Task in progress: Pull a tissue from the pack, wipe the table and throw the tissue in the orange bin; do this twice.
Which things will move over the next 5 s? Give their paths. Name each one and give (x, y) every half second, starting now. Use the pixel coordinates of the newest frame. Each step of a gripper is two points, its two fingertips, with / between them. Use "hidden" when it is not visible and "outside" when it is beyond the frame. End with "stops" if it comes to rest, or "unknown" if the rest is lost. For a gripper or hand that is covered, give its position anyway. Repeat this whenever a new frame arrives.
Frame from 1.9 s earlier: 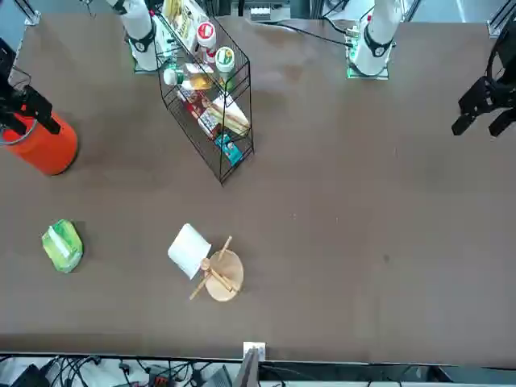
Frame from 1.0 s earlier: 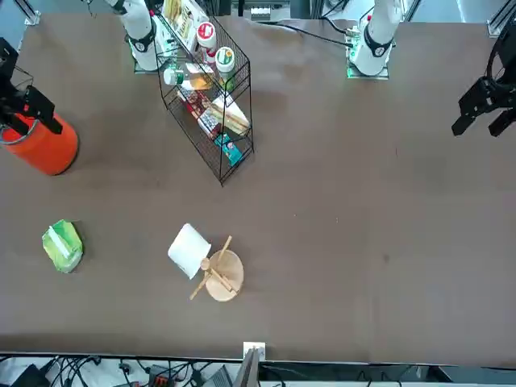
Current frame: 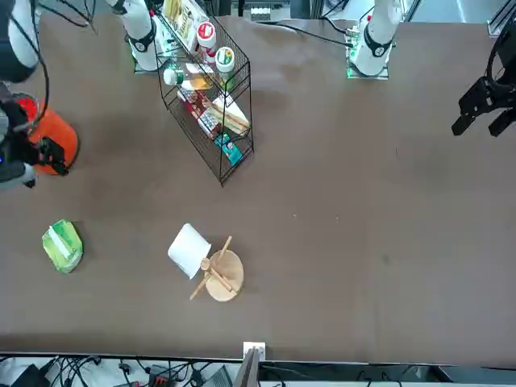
left gripper: (64, 172)/(31, 185) (65, 198)/(36, 216) (66, 217)/(41, 238) (69, 228)/(46, 249) (68, 231)/(49, 249) (69, 232)/(52, 250) (67, 234)/(53, 248) (65, 236)/(55, 245) (63, 237)/(56, 243) (61, 238)/(58, 241) (51, 234)/(47, 237)

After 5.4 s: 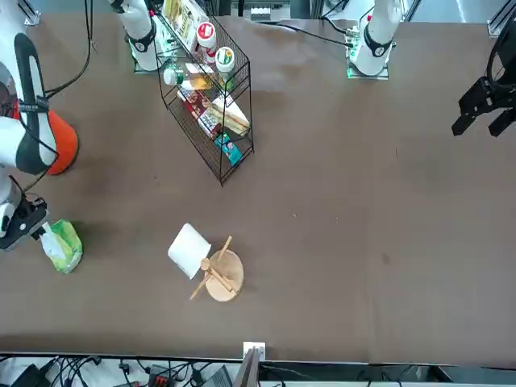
white tissue: (52, 242) (63, 231) (74, 220) (94, 205) (122, 190) (143, 186) (152, 185) (156, 181) stops
left gripper: (44, 231)/(40, 235) (57, 218)/(54, 222) (71, 206)/(69, 210) (93, 194)/(93, 198) (121, 185)/(121, 188) (140, 181)/(140, 184) (150, 178)/(150, 181) (155, 173)/(155, 176) (157, 169)/(157, 173) (157, 171)/(157, 174) (156, 174)/(156, 177)

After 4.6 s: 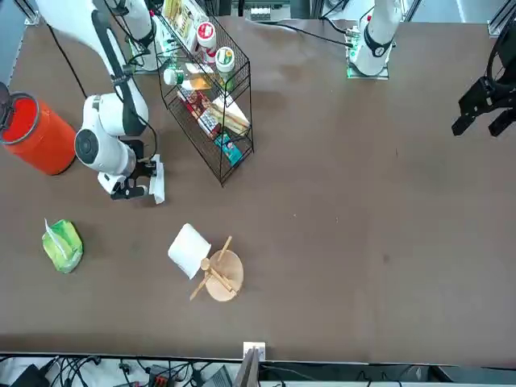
left gripper: (156, 172)/(156, 175) (155, 175)/(155, 178) (155, 177)/(155, 180) (156, 178)/(156, 181) (158, 178)/(158, 181) (161, 178)/(161, 181) (164, 177)/(164, 180) (167, 177)/(167, 180) (169, 177)/(169, 180) (164, 177)/(164, 180) (158, 176)/(158, 179)

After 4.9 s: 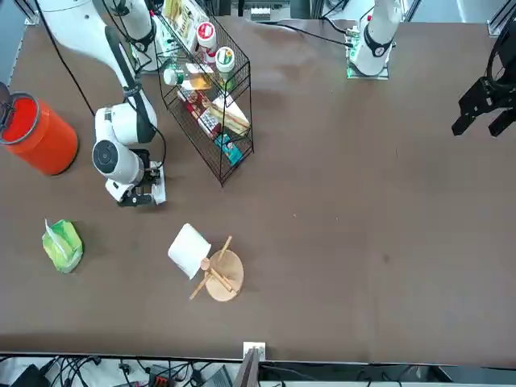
white tissue: (157, 183) (156, 181) (148, 181) (136, 176) (121, 167) (87, 153) (47, 137) (14, 119) (4, 109) (9, 110) (15, 113)
left gripper: (159, 177)/(159, 180) (154, 173)/(154, 176) (145, 167)/(145, 170) (137, 162)/(137, 165) (116, 154)/(116, 157) (77, 140)/(77, 144) (33, 125)/(33, 128) (10, 117)/(10, 121) outside outside outside

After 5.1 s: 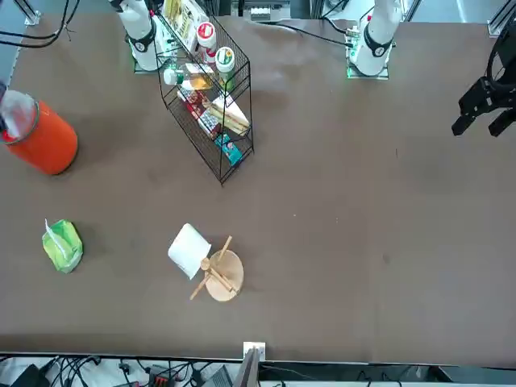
left gripper: outside outside outside (22, 160)/(20, 167) (41, 195)/(40, 204) (53, 213)/(49, 222) (59, 222)/(52, 230) (60, 227)/(54, 234) (58, 228)/(54, 233) (52, 228)/(49, 231) (44, 224)/(41, 227)

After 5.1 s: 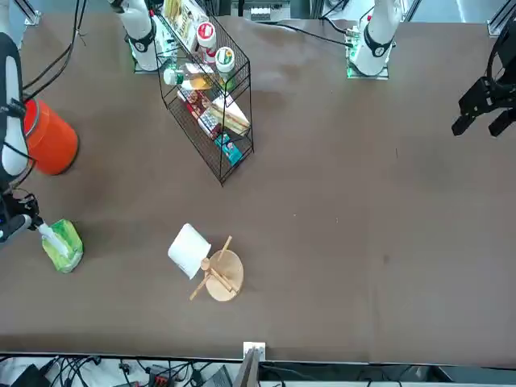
white tissue: (54, 239) (59, 223) (67, 199) (96, 190) (120, 187) (139, 184) (147, 180) (151, 181) stops
left gripper: (42, 223)/(39, 227) (49, 205)/(46, 208) (69, 183)/(68, 187) (97, 177)/(97, 180) (119, 174)/(119, 177) (137, 172)/(137, 175) (142, 167)/(142, 170) (148, 168)/(148, 171) (151, 169)/(151, 173) stops

